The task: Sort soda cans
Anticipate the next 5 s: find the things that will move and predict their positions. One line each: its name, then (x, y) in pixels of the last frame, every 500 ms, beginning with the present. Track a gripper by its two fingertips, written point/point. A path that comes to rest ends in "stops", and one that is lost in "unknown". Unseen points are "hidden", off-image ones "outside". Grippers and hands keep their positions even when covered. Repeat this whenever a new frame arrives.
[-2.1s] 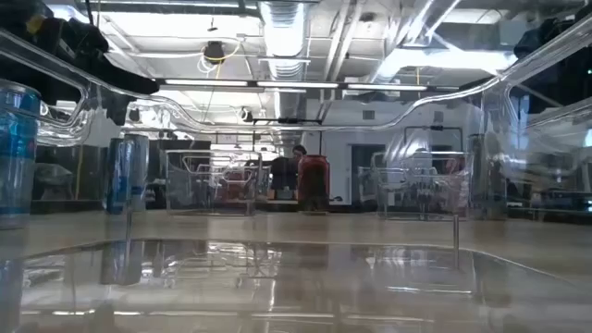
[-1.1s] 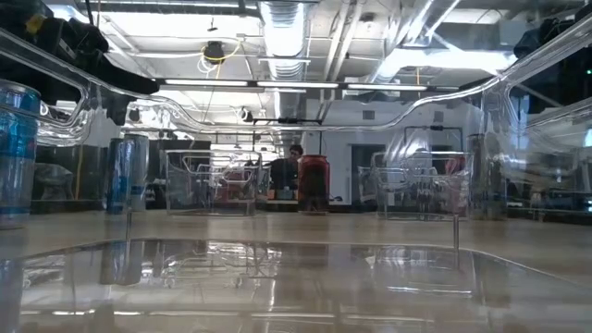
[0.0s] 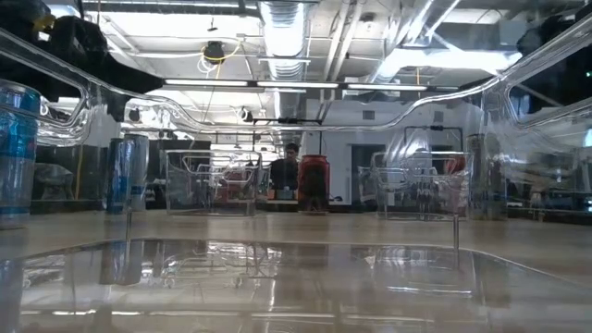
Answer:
robot's left gripper: (161, 95)/(161, 95) (161, 93)/(161, 92) (161, 64)/(160, 57) (158, 78)/(162, 74) (171, 58)/(176, 53) (201, 62)/(206, 60) (212, 81)/(218, 80) (226, 80)/(231, 79) (221, 88)/(227, 88) (219, 92)/(225, 92) (218, 95)/(223, 95)
robot's right gripper: (457, 88)/(456, 90) outside/(476, 1) outside/(462, 11) (460, 48)/(484, 54) (451, 74)/(469, 75) (445, 80)/(460, 79) (449, 121)/(462, 119) (463, 128)/(479, 128) (470, 133)/(489, 133) (473, 147)/(491, 147) (479, 156)/(495, 155)

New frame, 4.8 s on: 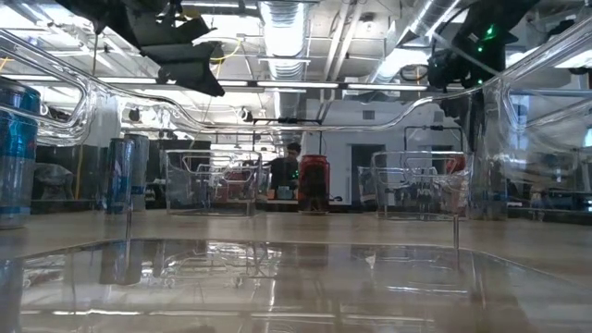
white slim can: (487, 177) (489, 176) (464, 131) (434, 127) (400, 152) (377, 168) (374, 175) stops
robot's left gripper: (218, 94)/(223, 94) (217, 95)/(223, 95) (218, 95)/(224, 94) (223, 90)/(229, 88) (219, 96)/(224, 95) (216, 100)/(221, 100) (215, 100)/(220, 100) (215, 101)/(220, 100) (210, 106)/(215, 106) stops
robot's right gripper: (479, 156)/(497, 155) (486, 151)/(501, 150) (459, 95)/(472, 99) (420, 96)/(430, 100) (377, 139)/(387, 141) (372, 153)/(383, 155) (366, 152)/(379, 154) (368, 133)/(380, 136) (404, 92)/(418, 98) (429, 51)/(444, 61) (481, 45)/(496, 62)

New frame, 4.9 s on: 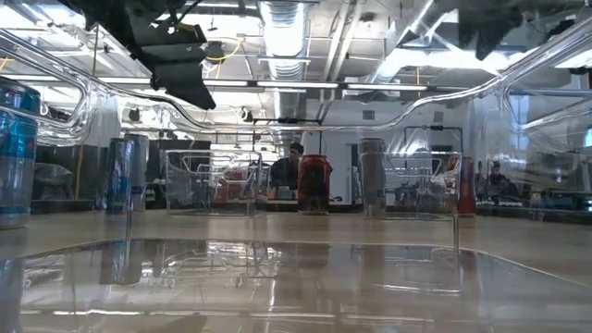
robot's left gripper: (210, 108)/(214, 107) (245, 91)/(246, 87) (267, 94)/(268, 91) (278, 97)/(280, 94) stops
robot's right gripper: (467, 49)/(483, 63) (534, 32)/(553, 55) outside outside outside outside outside outside outside outside outside

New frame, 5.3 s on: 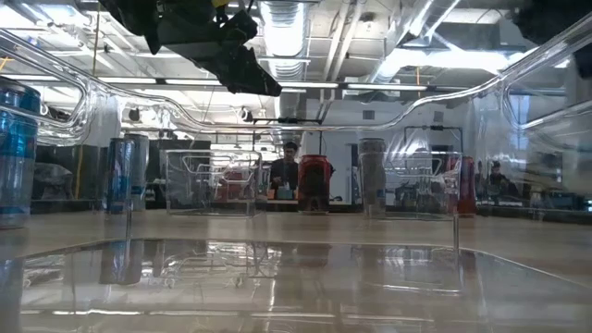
white slim can: (585, 120) (523, 83) (441, 93) (428, 121) (414, 149) (401, 178) stops
robot's left gripper: (279, 94)/(280, 91) (279, 94)/(280, 91) (279, 95)/(279, 92) (279, 95)/(279, 92) (277, 97)/(278, 94) (277, 97)/(278, 95) (276, 98)/(277, 96) (276, 99)/(277, 96) (275, 100)/(276, 97) (275, 100)/(276, 97) (240, 108)/(241, 106)
robot's right gripper: (588, 74)/outside (501, 46)/(523, 60) (430, 79)/(448, 85) (411, 126)/(428, 127) (399, 151)/(414, 152) (395, 152)/(412, 153) (394, 152)/(414, 153) (405, 117)/(425, 120) (428, 72)/(447, 81) (471, 34)/(488, 53) (492, 31)/(506, 49)

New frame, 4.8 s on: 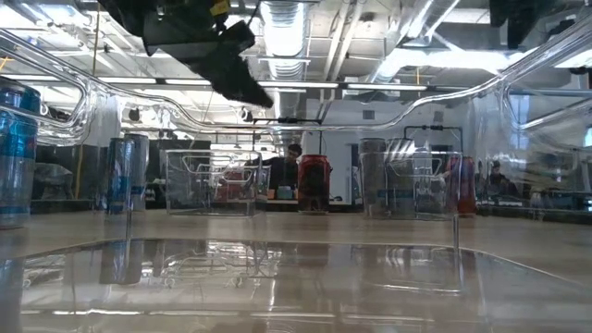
robot's left gripper: (267, 108)/(268, 106) (205, 89)/(207, 86) (151, 90)/(164, 90) (139, 106)/(160, 108) (132, 130)/(156, 135) (128, 133)/(154, 139) (130, 131)/(158, 136) (115, 128)/(144, 135) (111, 141)/(141, 147) (117, 139)/(146, 146) (116, 146)/(141, 152)
robot's right gripper: (499, 28)/(515, 48) (456, 42)/(466, 59) (429, 60)/(439, 71) (417, 70)/(428, 78) (415, 73)/(425, 80) stops

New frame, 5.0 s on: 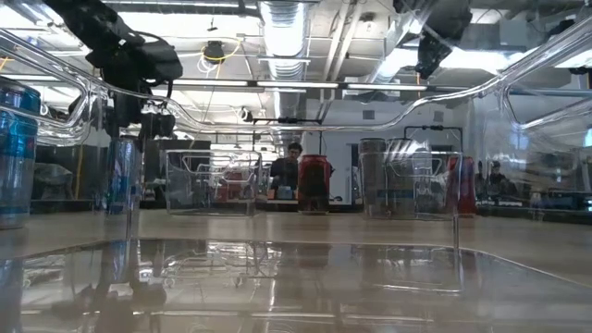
white slim can: (130, 173) (141, 160) (169, 116) (208, 95) (260, 95) (299, 109) (321, 119) (341, 146) (349, 163) stops
robot's left gripper: (116, 146)/(141, 152) (136, 125)/(158, 128) (161, 87)/(181, 86) (197, 65)/(213, 60) (254, 68)/(268, 62) (292, 80)/(305, 72) (311, 73)/(321, 63) (336, 122)/(348, 117) (338, 124)/(352, 119) (336, 127)/(350, 121) (335, 122)/(348, 114)
robot's right gripper: (417, 74)/(422, 80) (416, 74)/(422, 80) (416, 73)/(422, 80) (427, 56)/(434, 65) (463, 64)/(473, 70) (468, 94)/(478, 99) (444, 48)/(446, 65) (433, 38)/(427, 59) (425, 48)/(421, 63) (415, 57)/(415, 69) (406, 58)/(406, 81)

